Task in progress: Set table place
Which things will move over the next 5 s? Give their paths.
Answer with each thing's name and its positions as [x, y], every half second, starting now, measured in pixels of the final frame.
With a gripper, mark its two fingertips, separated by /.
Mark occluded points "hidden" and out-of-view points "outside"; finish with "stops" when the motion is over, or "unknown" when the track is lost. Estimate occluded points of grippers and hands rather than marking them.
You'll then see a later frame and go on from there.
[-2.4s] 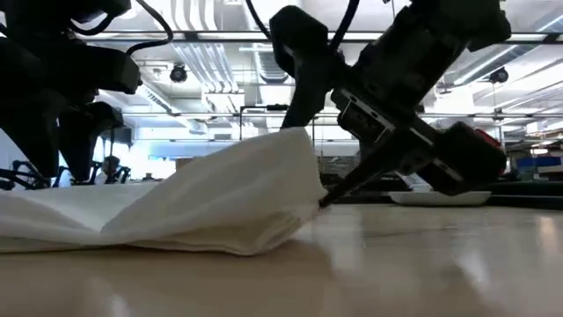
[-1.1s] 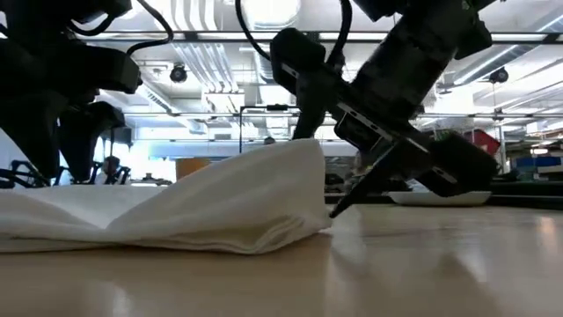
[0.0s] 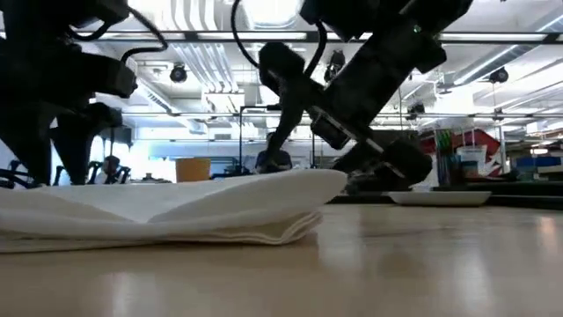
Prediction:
white folded cloth napkin: [158, 211] [158, 211] [158, 211] [158, 211] [227, 212] [386, 215] [353, 222] [343, 225] stops
round woven placemat: [44, 238] [44, 238] [44, 238] [44, 238] [99, 237] [228, 236] [212, 242] [207, 244] stops
left gripper: [44, 185]/[77, 187] [48, 140]/[65, 142] [113, 138]/[120, 137] [133, 141]/[138, 139] [123, 119]/[128, 117] [112, 129]/[117, 128] [113, 132]/[118, 130] [114, 124]/[123, 124] [112, 119]/[127, 121] [99, 173]/[114, 171] [104, 195]/[123, 193]
right gripper: [262, 164]/[315, 183] [402, 179]/[436, 183] [379, 178]/[394, 176] [269, 185]/[277, 186] [273, 210]/[281, 211] [370, 209]/[379, 209] [397, 185]/[404, 184] [338, 146]/[345, 146] [305, 183]/[312, 183] [323, 179]/[330, 178] [301, 197]/[309, 197]

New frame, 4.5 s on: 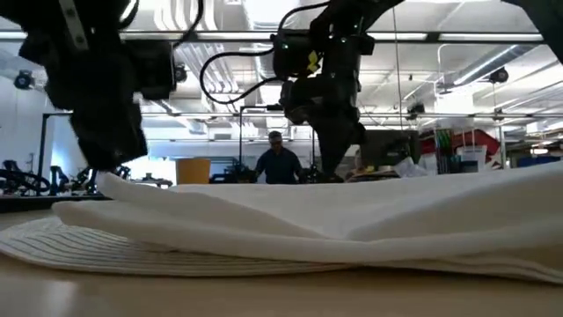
white folded cloth napkin: [343, 225] [343, 225] [343, 225] [336, 221] [306, 211] [147, 209] [18, 214] stops
round woven placemat: [207, 244] [207, 244] [207, 244] [205, 241] hidden hidden [165, 250] [163, 244] stops
left gripper: [99, 171]/[113, 169] [104, 194]/[123, 192] [106, 203]/[123, 201] [104, 203]/[120, 201] [95, 206]/[110, 205] [96, 212]/[107, 210] [123, 210]/[134, 210] [161, 176]/[169, 176] [175, 143]/[181, 141] [159, 167]/[166, 165] [141, 198]/[148, 197]
right gripper: [325, 177]/[332, 176] [304, 195]/[311, 195] [276, 216]/[285, 216] [276, 218]/[286, 218] [277, 219]/[287, 219] [279, 219]/[289, 219] [285, 220]/[296, 220] [283, 194]/[293, 194] [289, 162]/[298, 162] [310, 151]/[322, 151] [331, 177]/[342, 177]

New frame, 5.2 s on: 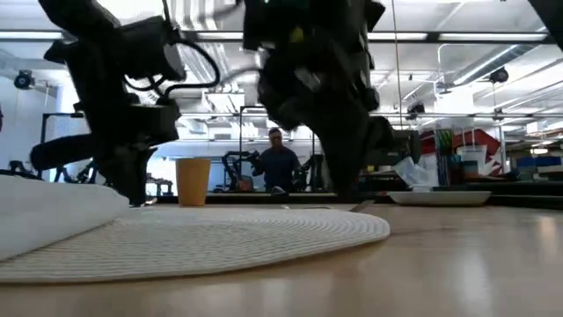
white folded cloth napkin: [22, 214] [22, 214] [24, 214] [26, 215] [28, 216] [25, 211] [18, 210] [11, 208] [7, 208] [9, 208] [26, 209]
round woven placemat: [163, 240] [161, 240] [164, 240] [167, 239] [171, 239] [162, 243] [141, 251] [125, 248] [114, 242] [115, 241] [133, 240]
left gripper: [135, 205]/[142, 204] [129, 210]/[136, 209] [132, 212]/[139, 210] [134, 212]/[142, 210] [135, 212]/[143, 210] [140, 211]/[148, 210] [167, 203]/[176, 203] [163, 149]/[172, 147] [81, 103]/[101, 99] [12, 121]/[38, 121] [29, 152]/[51, 152]
right gripper: [339, 196]/[347, 195] [395, 171]/[404, 171] [385, 202]/[396, 202] [366, 214]/[377, 215] [355, 203]/[364, 203] [362, 222]/[374, 222] [359, 232]/[373, 232] [340, 231]/[353, 232] [322, 225]/[333, 225] [320, 225]/[331, 225] [335, 229]/[348, 230]

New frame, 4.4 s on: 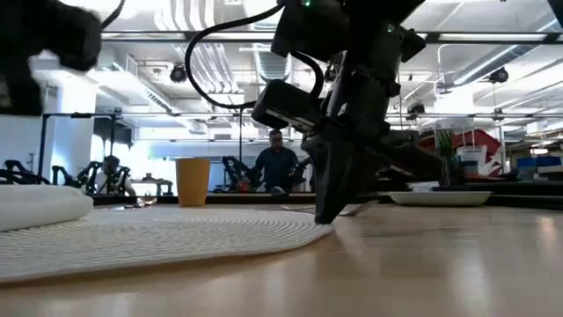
white folded cloth napkin: [5, 208] [23, 208] [40, 209] [57, 210] stops
round woven placemat: [111, 241] [130, 240] [148, 238] [167, 237] stops
left gripper: [9, 114]/[35, 114] [26, 146]/[49, 146] [43, 177]/[62, 177] [60, 208]/[76, 208] [84, 185]/[97, 185] [109, 163]/[118, 163] [113, 135]/[121, 134] [89, 98]/[94, 95] [62, 114]/[68, 112] stops
right gripper: [317, 224]/[328, 224] [332, 228]/[345, 229] [347, 232]/[362, 234] [362, 237]/[378, 239] [346, 190]/[359, 192] [330, 143]/[340, 144] [285, 130]/[292, 131] [197, 168]/[203, 169] [190, 184]/[196, 186] [194, 193]/[200, 195] [182, 202]/[188, 205]

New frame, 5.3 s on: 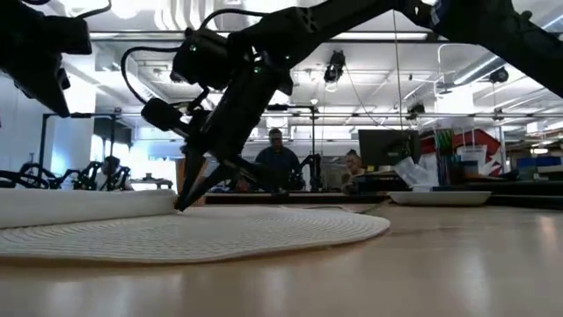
white folded cloth napkin: [58, 208] [56, 206] [55, 205] [55, 205] [55, 205] [99, 209] [106, 211] [107, 211] [107, 211] [103, 211] [96, 211]
round woven placemat: [164, 233] [158, 231] [154, 229] [154, 229] [153, 229] [301, 236] [323, 241] [327, 242] [327, 242] [318, 241] [301, 239]
metal fork: [336, 208] [336, 208] [336, 208] [336, 208] [336, 208] [365, 206] stops
right gripper: [175, 208]/[181, 210] [179, 185]/[185, 187] [201, 176]/[207, 177] [210, 184]/[217, 185] [174, 217]/[184, 219] [280, 222]/[293, 223] [294, 201]/[306, 201] [272, 198]/[282, 198] [248, 200]/[256, 201] [229, 201]/[237, 202] [221, 197]/[227, 198]

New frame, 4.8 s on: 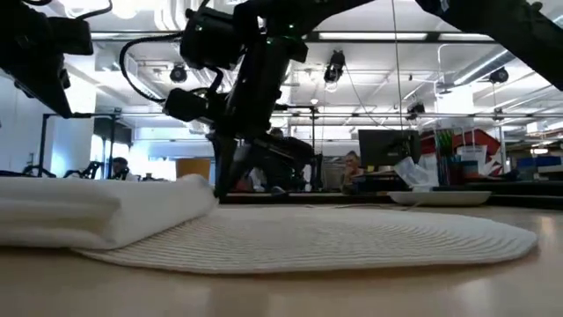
white folded cloth napkin: [97, 211] [94, 211] [92, 211] [91, 211] [79, 212] [61, 214] [58, 214] stops
round woven placemat: [304, 240] [296, 239] [289, 238] [284, 238] [273, 249] [253, 265] [247, 261] [241, 258] stops
left gripper: [66, 119]/[72, 116] [66, 119]/[72, 116] [66, 119]/[72, 116] [66, 119]/[72, 116] [66, 119]/[72, 116] [78, 112]/[84, 109] [109, 94]/[114, 92] [139, 77]/[144, 74] [166, 86]/[170, 83] [176, 130]/[185, 128] [146, 150]/[173, 151]
right gripper: [215, 198]/[221, 200] [231, 194]/[237, 195] [246, 190]/[253, 190] [291, 187]/[299, 187] [336, 212]/[347, 212] [329, 213]/[343, 213] [307, 166]/[317, 167] [284, 120]/[292, 120] [279, 84]/[284, 85] [295, 69]/[300, 70] [300, 75]/[305, 76]

